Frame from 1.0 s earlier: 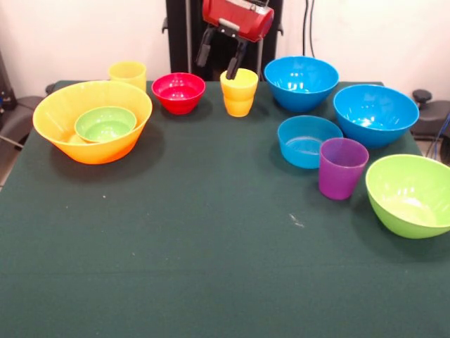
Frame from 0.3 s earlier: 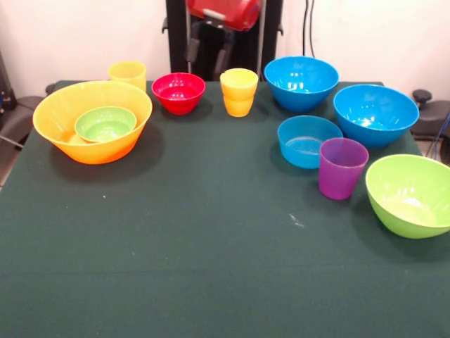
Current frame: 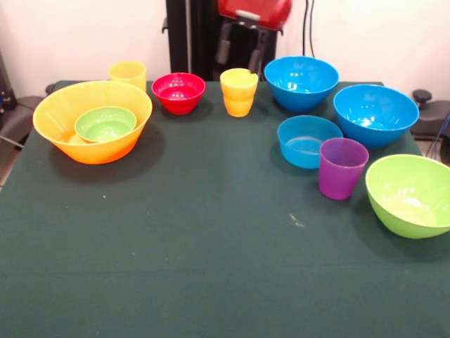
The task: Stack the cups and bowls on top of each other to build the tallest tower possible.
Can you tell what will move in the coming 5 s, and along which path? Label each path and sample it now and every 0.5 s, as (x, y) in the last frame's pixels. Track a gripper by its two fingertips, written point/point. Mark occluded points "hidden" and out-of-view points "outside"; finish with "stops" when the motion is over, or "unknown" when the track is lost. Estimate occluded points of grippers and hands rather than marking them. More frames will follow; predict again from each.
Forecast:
red robot gripper: (220, 62)/(252, 72) (252, 59)/(287, 69) (267, 65)/(301, 74) (278, 66)/(312, 76) (284, 67)/(317, 78) (288, 68)/(320, 79) (292, 66)/(324, 78) (300, 66)/(330, 77) (305, 66)/(334, 77) (318, 79)/(351, 88) (339, 84)/(374, 91)

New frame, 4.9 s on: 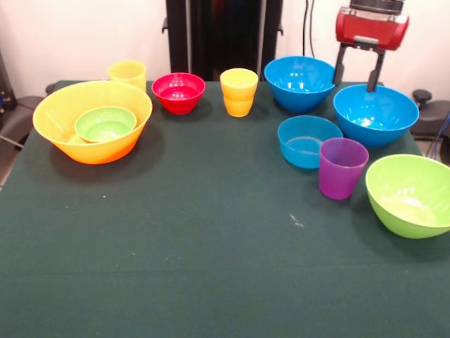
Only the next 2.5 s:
red robot gripper: (336, 84)/(371, 92) (349, 83)/(384, 88) (355, 78)/(390, 84) (337, 78)/(371, 85) (299, 78)/(330, 87) (291, 75)/(320, 85)

